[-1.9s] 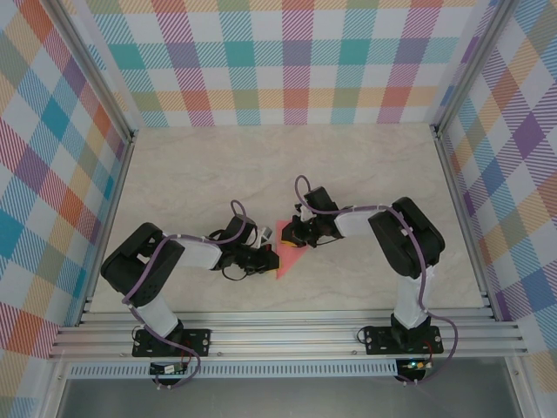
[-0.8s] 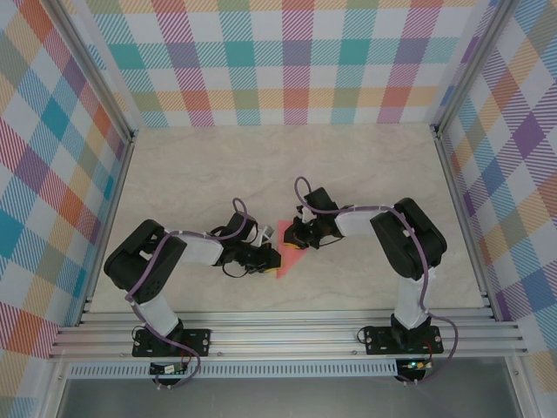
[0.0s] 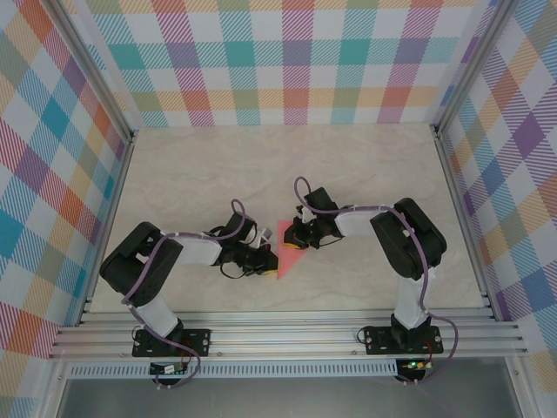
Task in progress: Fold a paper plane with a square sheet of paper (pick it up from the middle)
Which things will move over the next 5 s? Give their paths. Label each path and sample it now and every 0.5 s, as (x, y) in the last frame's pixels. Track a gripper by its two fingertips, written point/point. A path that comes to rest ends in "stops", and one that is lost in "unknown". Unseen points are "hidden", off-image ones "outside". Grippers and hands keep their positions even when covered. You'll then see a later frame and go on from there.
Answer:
robot's left gripper: (279, 269)/(279, 269) (280, 271)/(281, 270) (280, 273)/(281, 272) (280, 274)/(280, 274) (277, 253)/(280, 253) (286, 251)/(288, 251) (285, 263)/(288, 262) (280, 281)/(282, 280) (277, 265)/(279, 265) (284, 260)/(285, 259) (282, 261)/(282, 261)

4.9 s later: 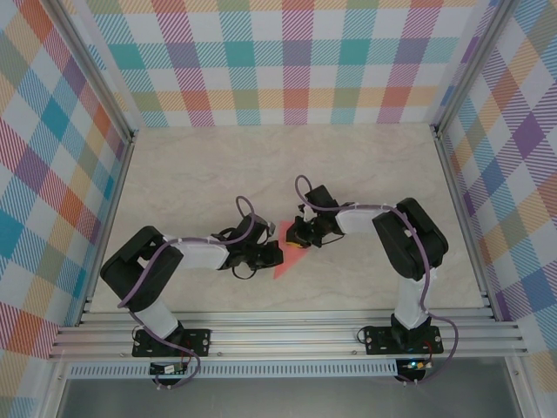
robot's right gripper: (287, 241)/(289, 242) (291, 235)/(291, 235) (287, 244)/(287, 244) (287, 242)/(288, 243) (288, 242)/(289, 242) (299, 231)/(300, 232) (308, 218)/(309, 218) (295, 225)/(297, 225) (301, 218)/(302, 218) (302, 205)/(309, 209) (288, 221)/(296, 224)

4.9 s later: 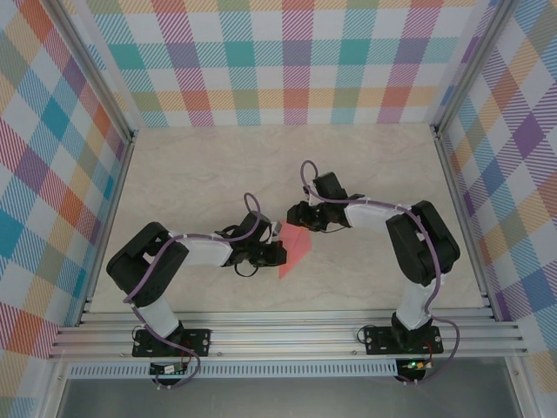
robot's left gripper: (286, 261)/(286, 261) (285, 261)/(285, 261) (285, 261)/(285, 261) (285, 262)/(285, 262) (284, 263)/(284, 263) (280, 257)/(282, 257) (284, 271)/(286, 270) (271, 286)/(273, 286) (271, 250)/(278, 248) (274, 244)/(282, 243) (274, 245)/(282, 245)
robot's right gripper: (288, 220)/(296, 223) (289, 227)/(294, 229) (298, 217)/(302, 219) (297, 214)/(299, 215) (292, 233)/(293, 233) (292, 233)/(293, 234) (292, 233)/(293, 234) (292, 233)/(293, 234) (296, 225)/(305, 229) (306, 240)/(316, 246) (304, 245)/(313, 252)

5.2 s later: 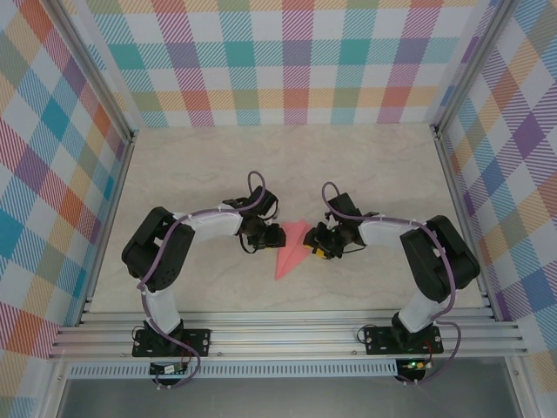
robot's left gripper: (274, 246)/(282, 245) (275, 246)/(281, 246) (274, 245)/(279, 245) (273, 245)/(279, 245) (272, 246)/(278, 245) (259, 234)/(267, 232) (233, 230)/(245, 226) (225, 232)/(239, 228) (246, 239)/(259, 235) (259, 245)/(271, 239) (265, 244)/(277, 237)
robot's right gripper: (304, 246)/(312, 252) (296, 239)/(304, 246) (290, 237)/(300, 244) (291, 236)/(298, 242) (290, 235)/(294, 238) (295, 221)/(295, 221) (328, 208)/(330, 208) (273, 231)/(291, 228) (306, 237)/(310, 238) (294, 245)/(297, 246) (301, 248)/(303, 249)

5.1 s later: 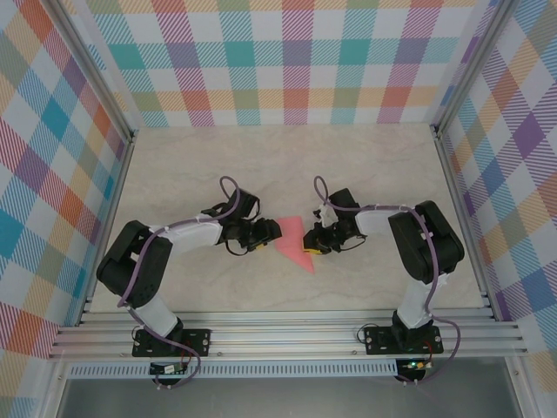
pink folded paper: (292, 240) (293, 239) (293, 239) (294, 239) (293, 234) (290, 228) (290, 228) (289, 228) stops
robot's left gripper: (266, 242)/(279, 236) (271, 244)/(283, 238) (277, 240)/(288, 234) (281, 236)/(286, 232) (281, 231)/(281, 231) (278, 223)/(278, 223) (277, 225)/(277, 225) (277, 225)/(277, 225) (276, 227)/(276, 227) (275, 227)/(277, 226) (261, 229)/(275, 218)
robot's right gripper: (302, 249)/(305, 250) (303, 247)/(305, 248) (303, 247)/(305, 249) (302, 247)/(305, 249) (305, 234)/(313, 238) (287, 251)/(299, 245) (289, 251)/(301, 244) (291, 249)/(300, 243) (292, 249)/(299, 245) (295, 247)/(297, 246) (295, 249)/(296, 249)

